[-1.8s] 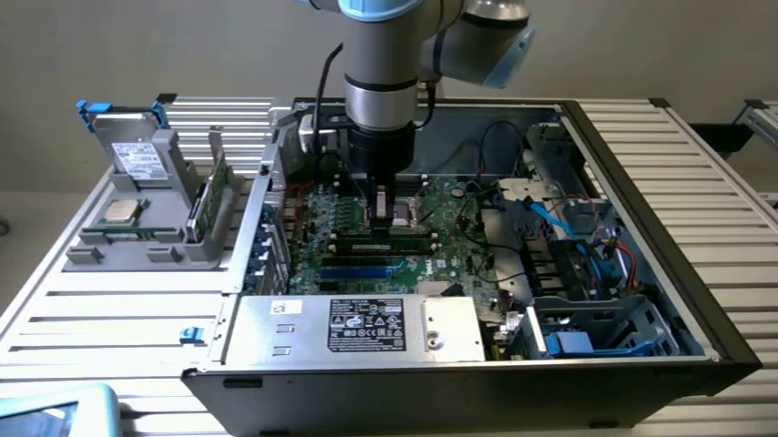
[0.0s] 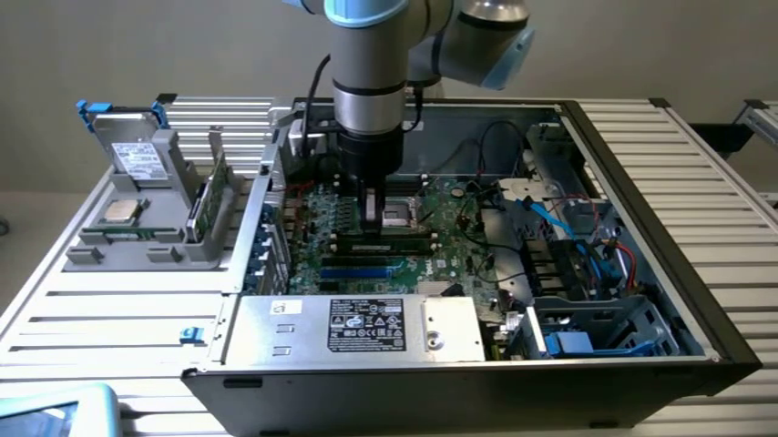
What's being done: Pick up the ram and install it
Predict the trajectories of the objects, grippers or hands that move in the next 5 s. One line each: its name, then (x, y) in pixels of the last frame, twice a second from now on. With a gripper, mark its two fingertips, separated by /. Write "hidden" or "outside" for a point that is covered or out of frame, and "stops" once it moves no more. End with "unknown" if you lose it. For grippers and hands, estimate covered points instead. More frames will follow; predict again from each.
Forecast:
gripper: (372, 238)/(372, 239) (372, 238)/(372, 238) (376, 228)/(376, 228) (386, 222)/(386, 222) stops

